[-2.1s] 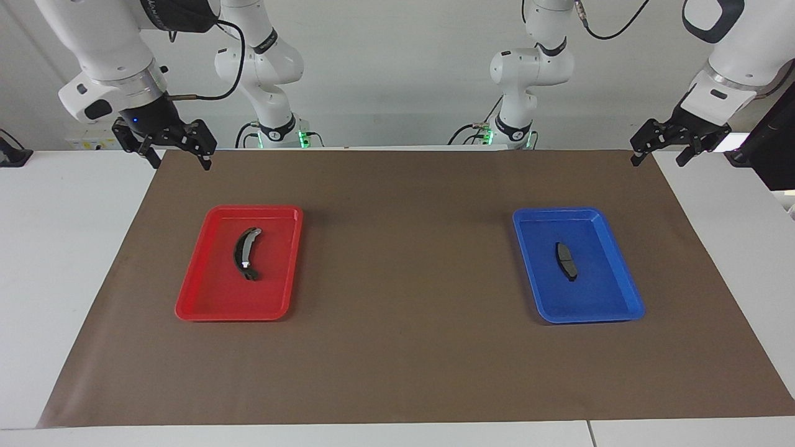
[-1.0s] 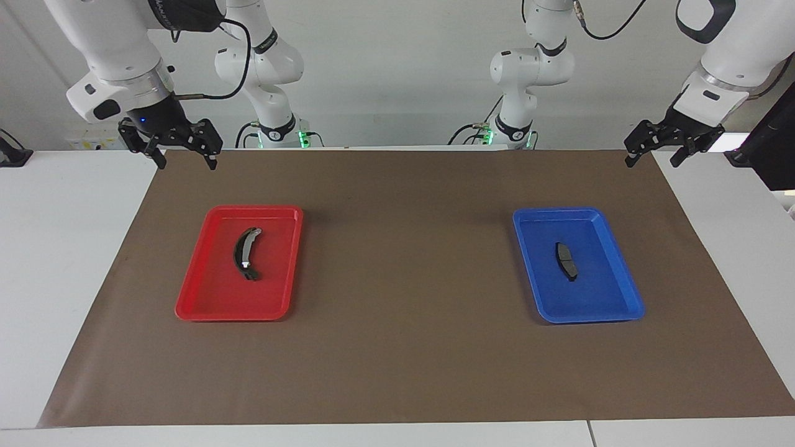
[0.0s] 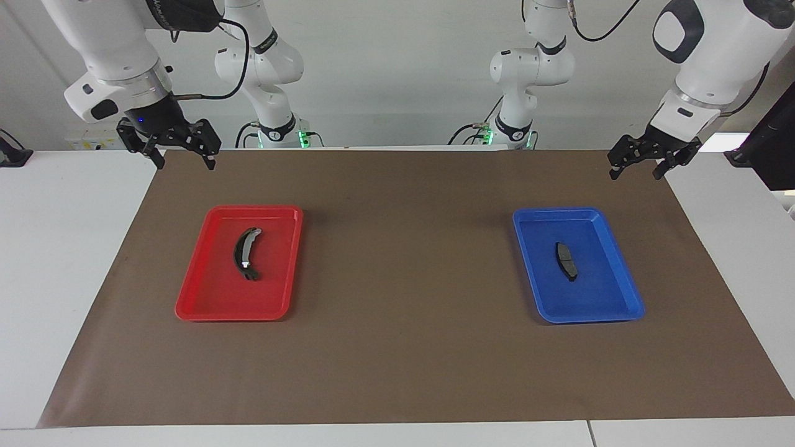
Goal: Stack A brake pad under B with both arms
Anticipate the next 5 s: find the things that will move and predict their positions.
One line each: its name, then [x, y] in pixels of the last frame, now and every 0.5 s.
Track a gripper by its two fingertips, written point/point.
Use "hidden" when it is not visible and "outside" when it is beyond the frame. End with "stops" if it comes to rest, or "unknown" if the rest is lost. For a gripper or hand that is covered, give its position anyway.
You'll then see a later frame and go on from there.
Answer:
curved brake shoe with grey rim: [247, 253] [247, 253] [247, 253] [247, 253] [247, 253] [247, 253] [247, 253] [247, 253] [252, 250] [286, 251] [322, 252]
small dark brake pad: [566, 261] [566, 261] [566, 261] [566, 261] [566, 261] [566, 261] [518, 261] [440, 266] [411, 268] stops
robot's left gripper: [617, 176]/[658, 174] [592, 211]/[628, 207] [568, 239]/[600, 233] [560, 257]/[590, 251] [557, 262]/[579, 258] [564, 262]/[576, 261] [516, 258]/[531, 259] [431, 264]/[444, 264] [404, 269]/[417, 268] [395, 265]/[416, 264] [452, 256]/[488, 254]
robot's right gripper: [162, 165]/[209, 166] [162, 165]/[208, 166] [162, 165]/[209, 166] [166, 182]/[212, 183] [204, 232]/[244, 228] [220, 256]/[255, 250] [225, 259]/[256, 254] [234, 259]/[249, 257] [240, 252]/[256, 250] [277, 253]/[294, 251] [308, 253]/[325, 251]

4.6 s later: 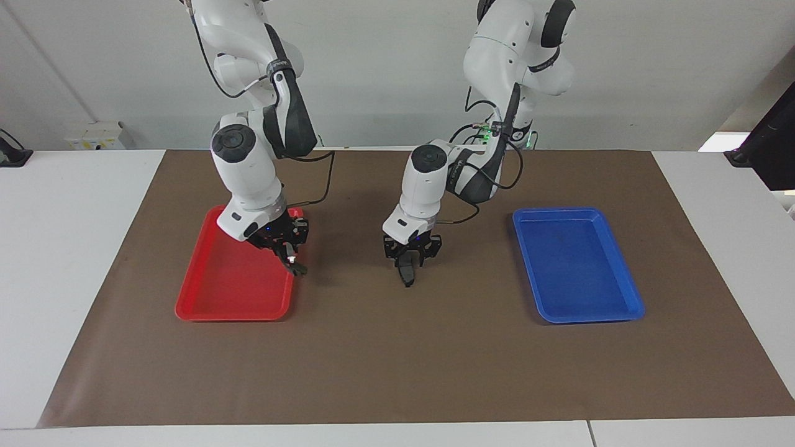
curved brake shoe with grey rim: [289, 251] [326, 252] [384, 260] [402, 261] stops
robot's left gripper: [396, 265]/[418, 265] [465, 254]/[501, 253] [564, 217]/[602, 220] [606, 176]/[646, 180] [623, 170]/[664, 173] stops
robot's right gripper: [277, 253]/[294, 251] [315, 254]/[332, 252] [371, 263]/[387, 262] [388, 266]/[403, 264] [387, 270]/[402, 267] [389, 270]/[404, 268] [383, 268]/[412, 263] [344, 253]/[381, 250] [236, 228]/[278, 235] [172, 179]/[216, 187] [166, 167]/[209, 174]

